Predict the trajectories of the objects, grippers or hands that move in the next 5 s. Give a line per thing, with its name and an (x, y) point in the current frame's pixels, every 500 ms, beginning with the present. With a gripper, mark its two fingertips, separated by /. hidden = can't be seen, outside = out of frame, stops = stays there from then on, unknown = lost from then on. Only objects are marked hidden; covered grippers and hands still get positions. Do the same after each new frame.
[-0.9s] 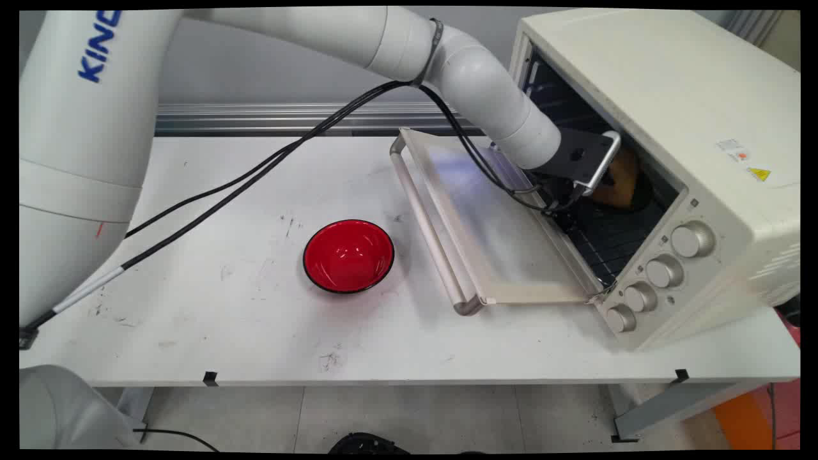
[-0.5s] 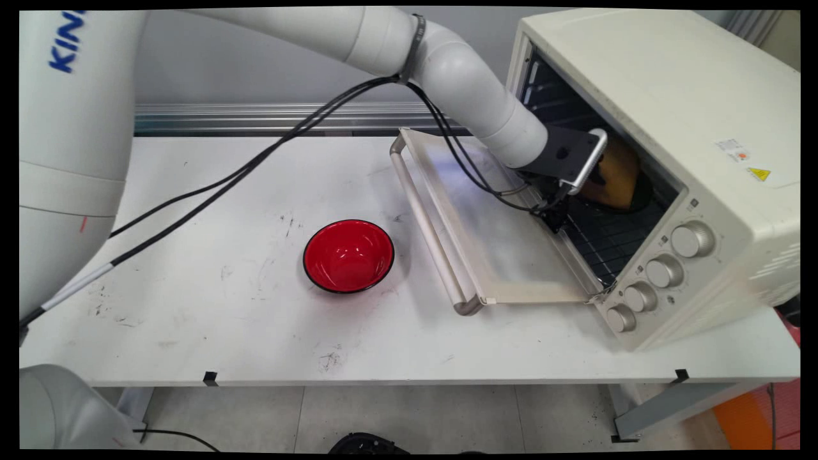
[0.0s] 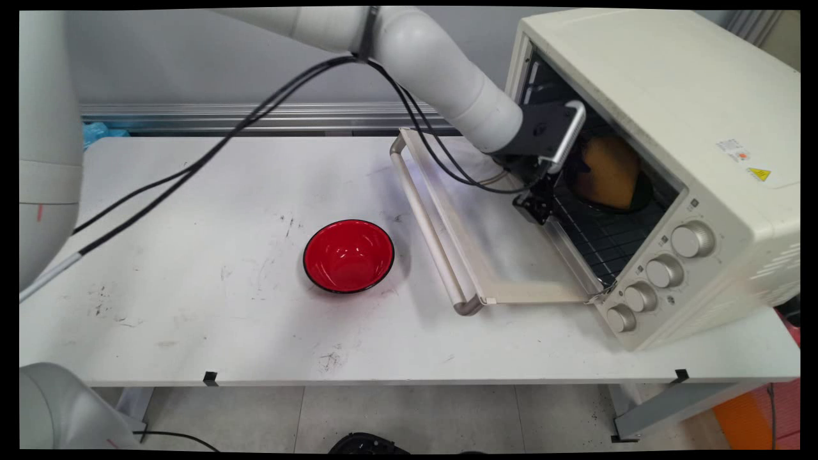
black two-finger gripper: (574, 217)/(588, 165) (552, 206)/(567, 151) (518, 190)/(537, 133) (477, 187)/(500, 131) (436, 184)/(463, 129) (406, 186)/(437, 130) (390, 187)/(420, 133) (381, 188)/(400, 140) (377, 196)/(385, 152) (383, 205)/(384, 166) (392, 214)/(388, 181)

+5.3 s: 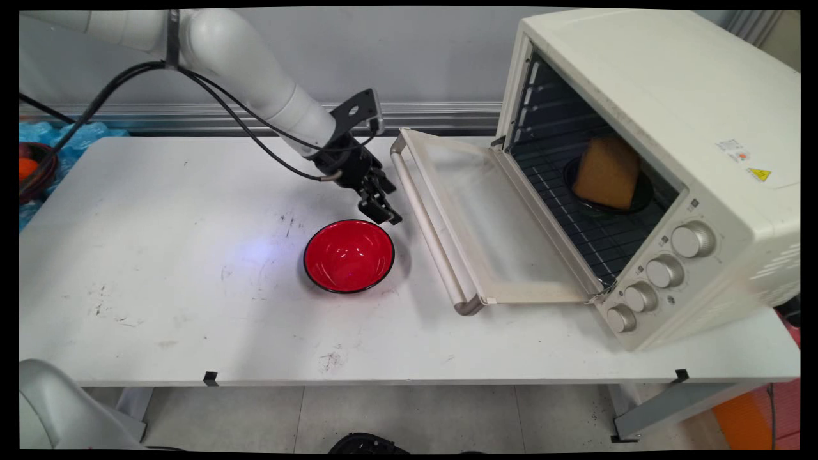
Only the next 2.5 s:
oven door with glass window: (488, 220) (488, 220) (489, 219) (491, 217) (497, 208) (509, 195)
black two-finger gripper: (397, 220)/(391, 190) (405, 215)/(401, 202) (411, 211)/(408, 204) (417, 206)/(415, 201) (427, 192)/(424, 187) (446, 169)/(443, 164)

